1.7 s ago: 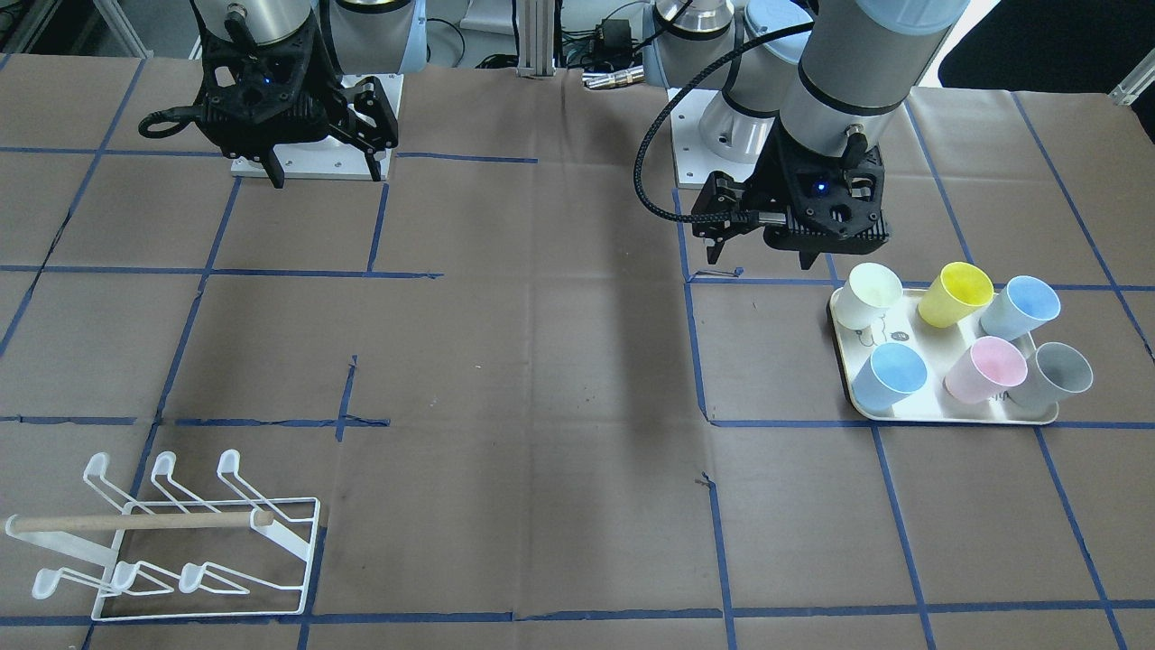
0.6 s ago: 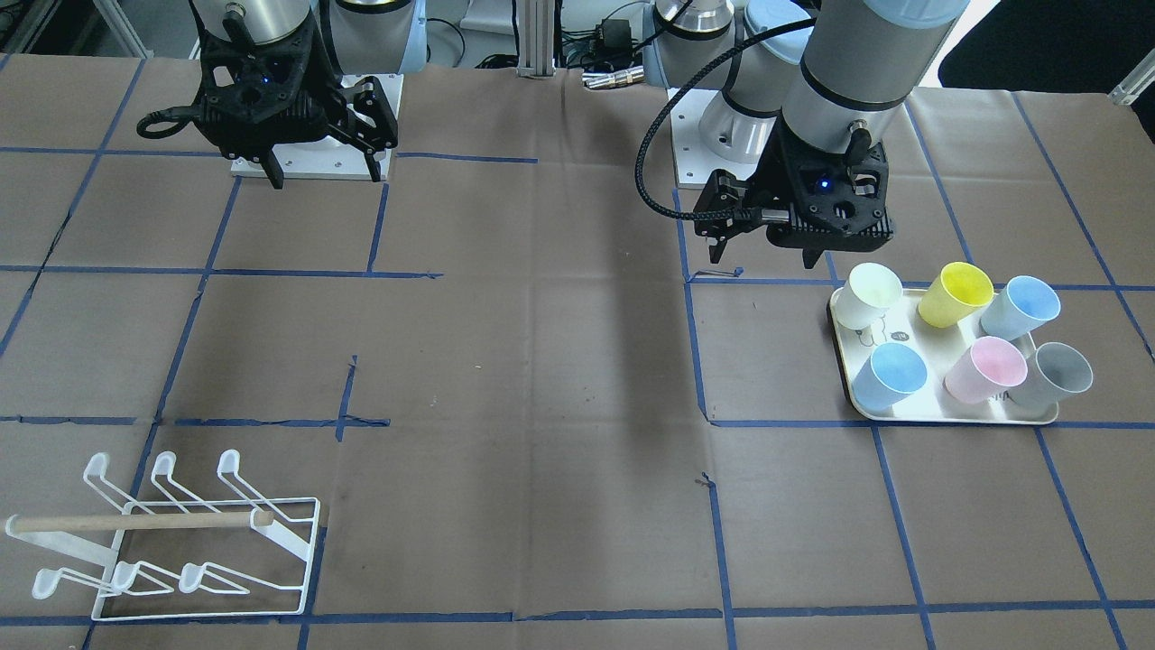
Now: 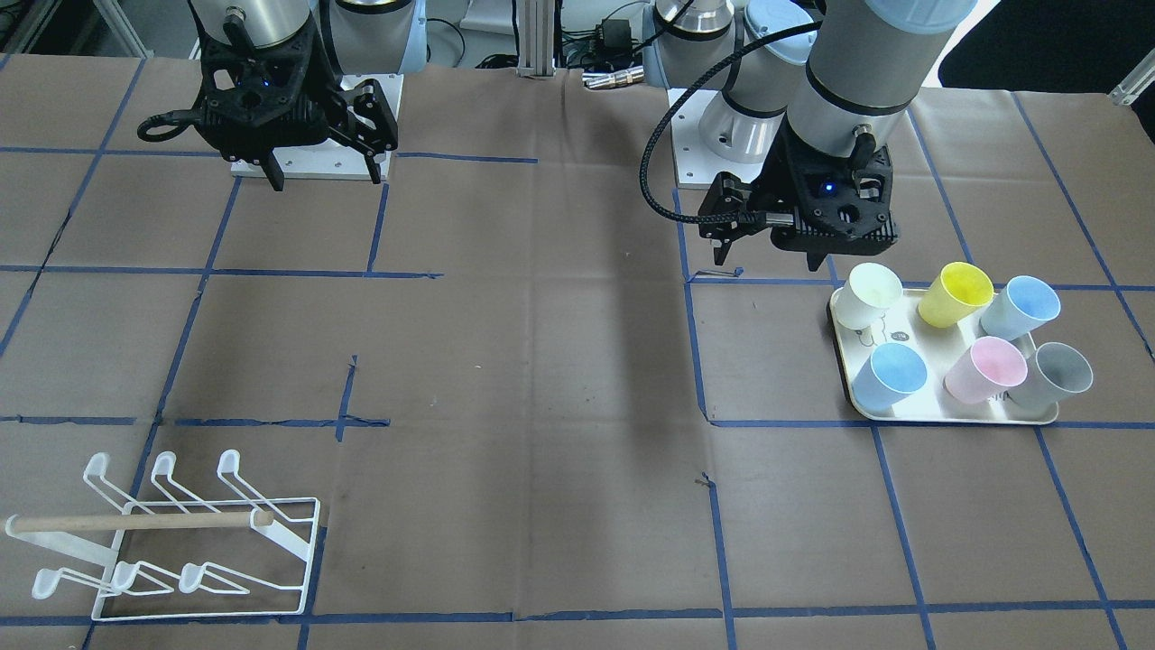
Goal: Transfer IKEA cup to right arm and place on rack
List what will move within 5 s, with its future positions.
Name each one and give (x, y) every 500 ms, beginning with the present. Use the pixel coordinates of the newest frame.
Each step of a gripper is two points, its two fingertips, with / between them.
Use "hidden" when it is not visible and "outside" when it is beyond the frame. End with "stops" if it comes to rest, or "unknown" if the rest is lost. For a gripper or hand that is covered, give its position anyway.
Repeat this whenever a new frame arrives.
light blue cup: (890, 377) (890, 377) (890, 377) (890, 377) (890, 377) (890, 377) (890, 377) (891, 377) (893, 377) (936, 356) (960, 358)
robot's left gripper: (807, 265)/(722, 260) (894, 290)/(811, 280) (954, 305)/(877, 295) (947, 328)/(876, 320) (921, 339)/(855, 335) (903, 361)/(841, 359) (898, 362)/(838, 360) (889, 364)/(844, 362) (880, 361)/(878, 361) (929, 340)/(927, 340) (938, 314)/(936, 314)
robot's right gripper: (374, 180)/(286, 187) (374, 182)/(287, 188) (374, 182)/(287, 188) (373, 182)/(286, 189) (373, 183)/(286, 190) (372, 184)/(285, 190) (372, 186)/(285, 192) (369, 186)/(282, 192) (372, 185)/(285, 191) (374, 195)/(288, 201) (388, 237)/(299, 242)

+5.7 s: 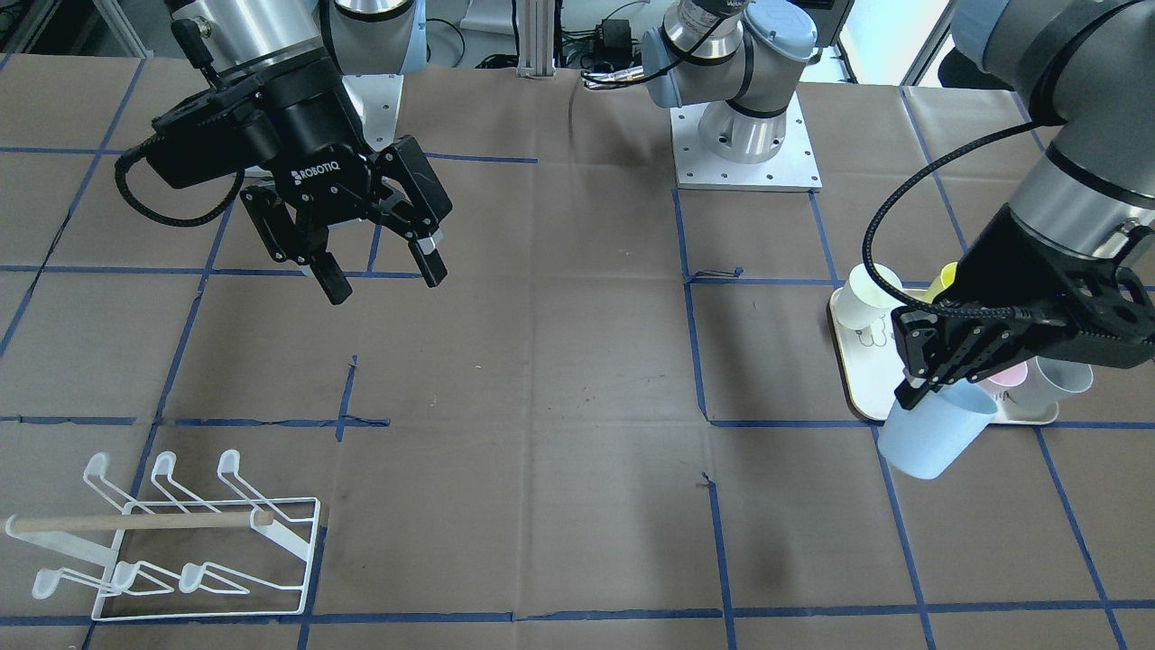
light blue cup: (935, 430) (762, 484) (643, 452) (607, 438) (600, 436) (594, 435) (594, 435) (594, 435) (590, 433) stops
robot's left gripper: (878, 430)/(875, 429) (746, 462)/(744, 461) (612, 413)/(610, 411) (605, 405)/(603, 404) (587, 402)/(585, 400) (578, 401)/(577, 399) (578, 402)/(576, 400) (578, 402)/(576, 400) (576, 401)/(574, 399) stops
robot's right gripper: (441, 297)/(360, 314) (457, 329)/(399, 348) (465, 338)/(440, 353) (459, 347)/(457, 356) (485, 389)/(483, 383) (509, 399)/(499, 396) (549, 403)/(530, 403) (572, 425)/(549, 424) (578, 447)/(555, 443) (587, 461)/(562, 455) (594, 462)/(569, 455)

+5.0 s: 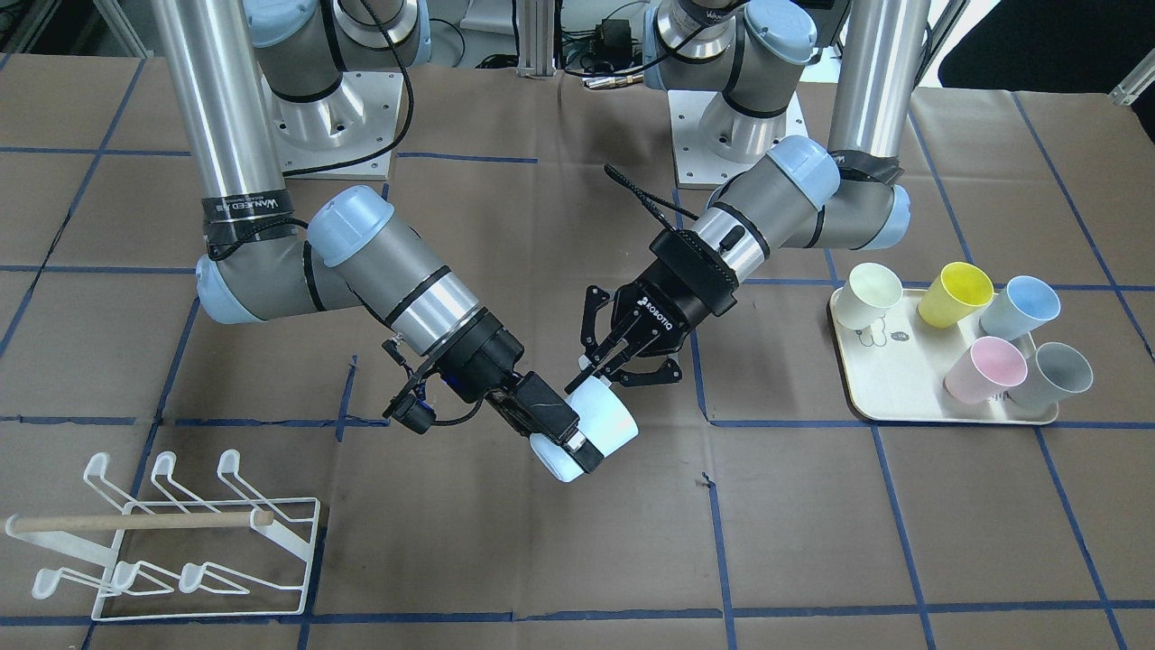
light blue cup: (585, 430) (584, 430) (583, 429) (582, 426) (581, 423) (553, 434) (490, 454) (363, 477) (183, 503) (156, 542) (129, 581)
robot's left gripper: (569, 397)/(567, 395) (568, 397)/(566, 395) (568, 397)/(566, 395) (577, 410)/(562, 393) (630, 422)/(569, 363) (722, 404)/(653, 351) (776, 422)/(700, 381) (769, 409)/(684, 391) (783, 308)/(699, 304) (802, 244)/(717, 245) (821, 235)/(740, 235)
robot's right gripper: (594, 463)/(569, 456) (607, 453)/(580, 446) (611, 453)/(589, 446) (613, 453)/(592, 445) (612, 451)/(593, 444) (599, 458)/(581, 451) (516, 485)/(497, 487) (398, 516)/(356, 531) (231, 536)/(159, 555) (172, 588)/(95, 602) (148, 625)/(77, 635)

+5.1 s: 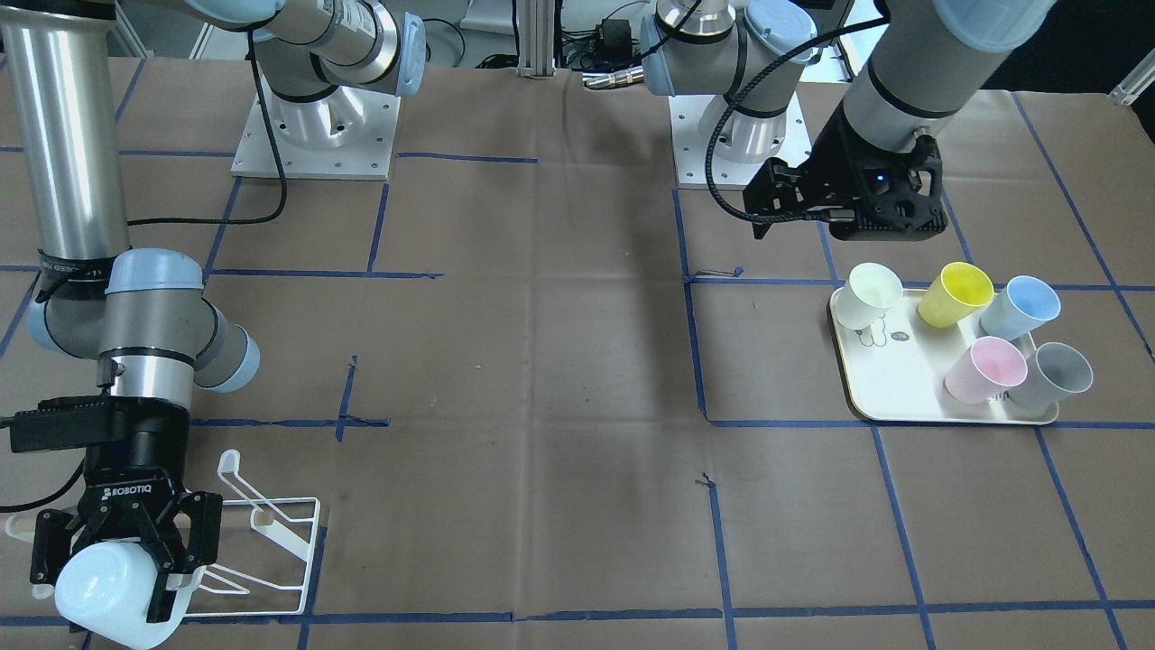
light blue cup: (123, 590) (140, 582) (158, 576) (179, 576) (202, 580) (215, 581) stops
white cup: (868, 296) (868, 296) (868, 296) (868, 296) (868, 296) (869, 296) (872, 295) (896, 292) (946, 287) (996, 282) (912, 351)
robot's left gripper: (836, 234)/(758, 234) (897, 231)/(831, 229) (919, 234)/(858, 231) (891, 253)/(832, 251) (863, 281)/(808, 281) (864, 289)/(809, 290) (867, 287)/(832, 288) (871, 282)/(869, 282) (931, 241)/(929, 241) (966, 258)/(964, 258) (909, 359)/(906, 358)
robot's right gripper: (152, 627)/(82, 636) (185, 610)/(118, 619) (195, 606)/(130, 616) (215, 599)/(122, 612) (207, 597)/(111, 610) (193, 580)/(92, 594) (231, 533)/(122, 560) (328, 469)/(243, 508) (372, 435)/(335, 463) (421, 428)/(410, 445) (438, 428)/(444, 439)

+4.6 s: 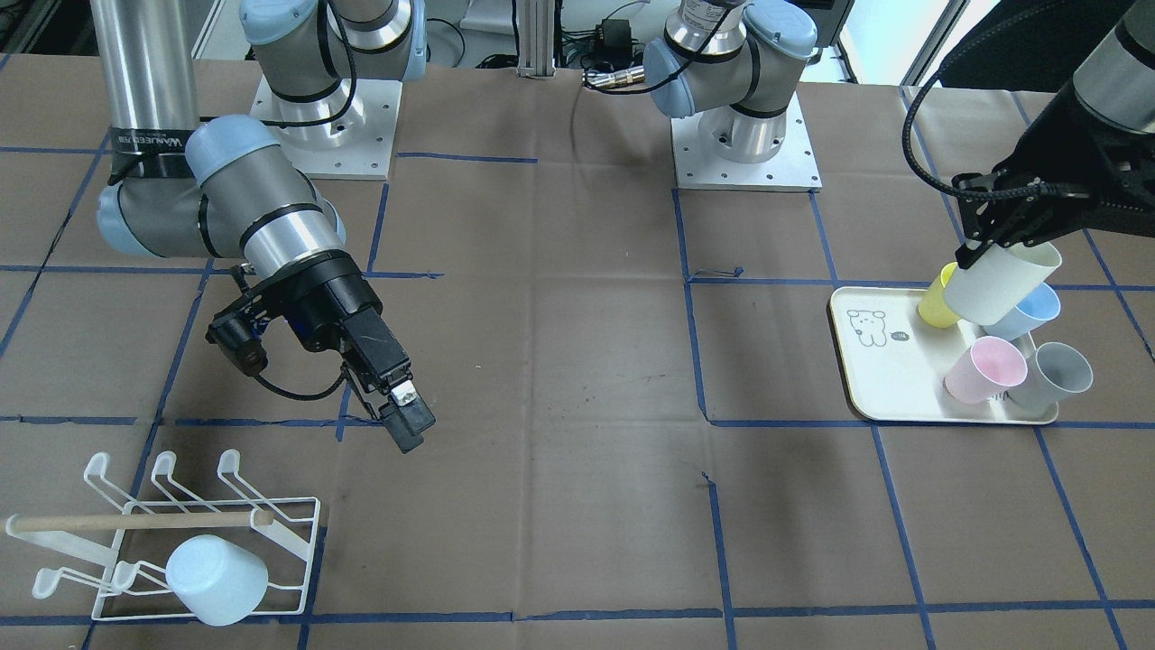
white cup: (1002, 282) (901, 360) (801, 437) (717, 419) (634, 400) (598, 391) (579, 385) stops
robot's left gripper: (963, 267)/(961, 267) (899, 372)/(896, 371) (774, 412)/(771, 410) (677, 389)/(674, 387) (602, 377)/(600, 375) (566, 365)/(564, 363) stops
robot's right gripper: (424, 428)/(416, 445) (439, 427)/(445, 438) (440, 419)/(446, 431) (439, 414)/(446, 428) (460, 407)/(463, 421) (477, 409)/(481, 419) (482, 419)/(488, 424) (498, 425)/(506, 424) (513, 419)/(520, 417) (532, 411)/(537, 411) (544, 416)/(548, 416)

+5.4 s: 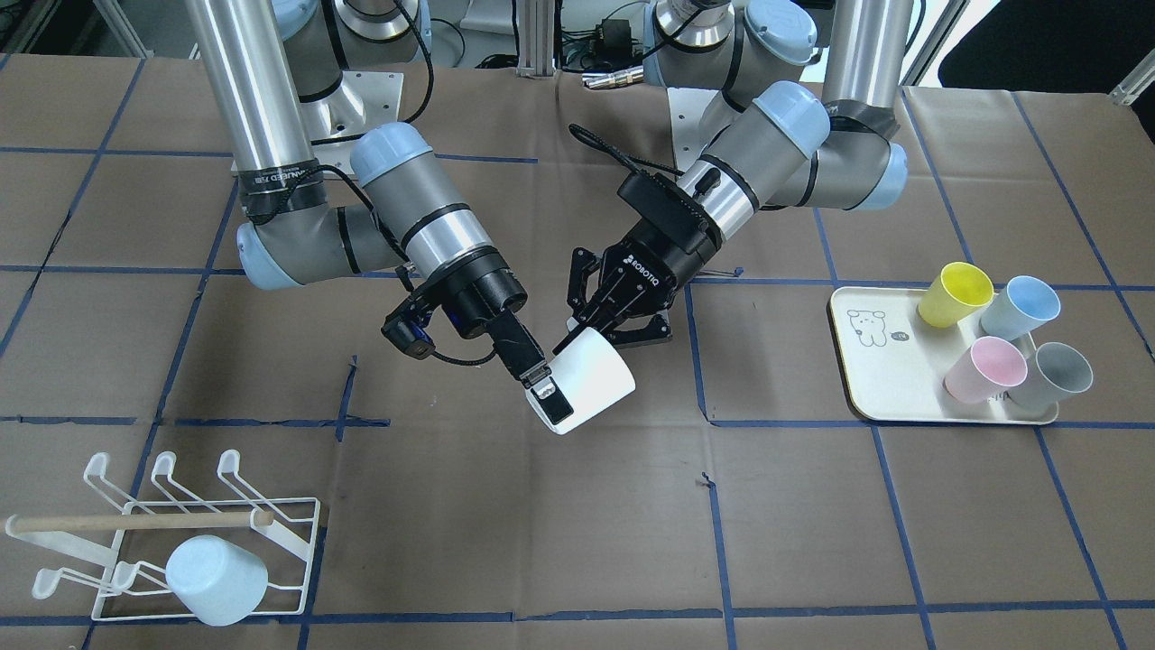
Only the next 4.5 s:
white cup: (579, 381) (579, 381) (580, 381) (580, 380) (581, 380) (575, 382) (539, 400) (503, 419) (419, 444) (302, 473)
robot's left gripper: (559, 361)/(557, 359) (559, 361)/(557, 359) (559, 361)/(557, 359) (558, 362)/(556, 360) (559, 364)/(556, 361) (573, 377)/(546, 350) (646, 384)/(578, 326) (752, 382)/(674, 333) (801, 401)/(718, 358) (817, 385)/(729, 359)
robot's right gripper: (561, 418)/(562, 418) (570, 414)/(569, 414) (574, 408)/(573, 409) (576, 409)/(574, 410) (579, 412)/(577, 413) (580, 411)/(578, 412) (573, 416)/(572, 417) (521, 442)/(520, 445) (421, 475)/(396, 490) (285, 502)/(222, 518)

